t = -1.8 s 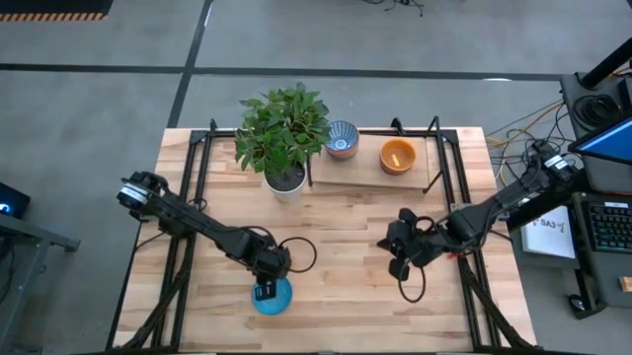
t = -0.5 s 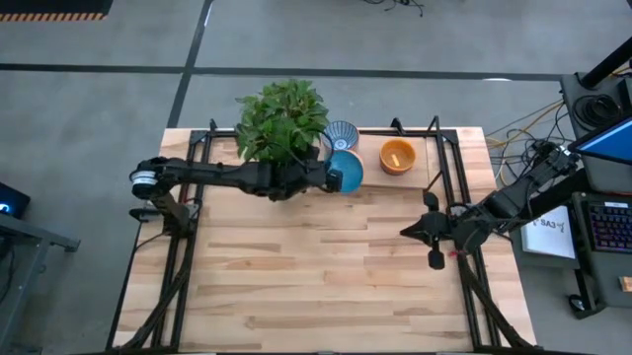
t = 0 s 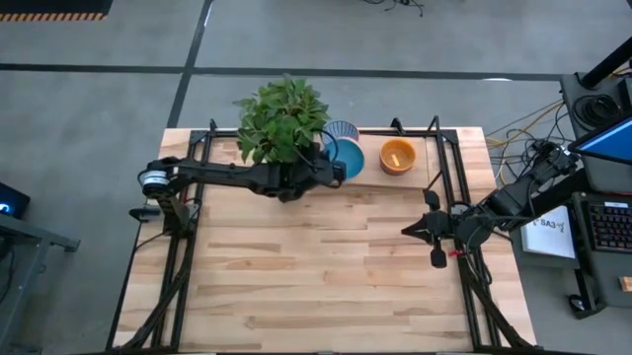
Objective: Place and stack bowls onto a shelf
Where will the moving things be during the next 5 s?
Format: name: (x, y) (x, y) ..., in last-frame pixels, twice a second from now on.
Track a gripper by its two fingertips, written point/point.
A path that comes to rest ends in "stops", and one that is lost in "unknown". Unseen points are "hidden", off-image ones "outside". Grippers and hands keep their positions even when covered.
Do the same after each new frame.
blue bowl: (344, 158) (345, 159) (346, 175) (348, 191) (348, 196) (348, 197) (348, 202) (349, 173) (347, 127) (342, 132) (341, 133)
robot's left gripper: (327, 150)/(327, 150) (326, 149)/(326, 150) (331, 172)/(331, 173) (333, 179)/(333, 179) (334, 182)/(334, 182) (333, 183)/(336, 185) (331, 180)/(340, 188) (316, 167)/(326, 182) (287, 171)/(299, 186) (268, 171)/(280, 185) (245, 169)/(255, 183)
robot's right gripper: (402, 233)/(402, 233) (399, 219)/(399, 218) (380, 207)/(384, 199) (359, 197)/(366, 188) (357, 190)/(362, 184) (358, 186)/(358, 185) (356, 188)/(356, 188) (360, 157)/(360, 157) (353, 117)/(353, 117) (350, 120)/(351, 120) (355, 120)/(361, 116)

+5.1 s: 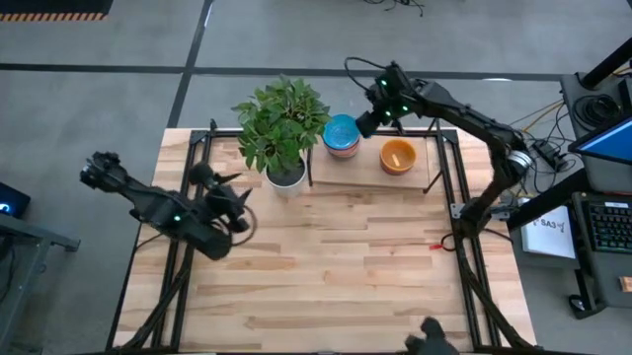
robot's left gripper: (242, 174)/(251, 187) (261, 231)/(260, 237) (258, 210)/(258, 210) (245, 204)/(245, 204) (243, 206)/(243, 206) (247, 205)/(247, 205) stops
robot's right gripper: (359, 123)/(364, 119) (367, 182)/(366, 175) (393, 195)/(392, 189) (400, 204)/(400, 200) (401, 207)/(400, 204) (398, 209)/(397, 205) stops

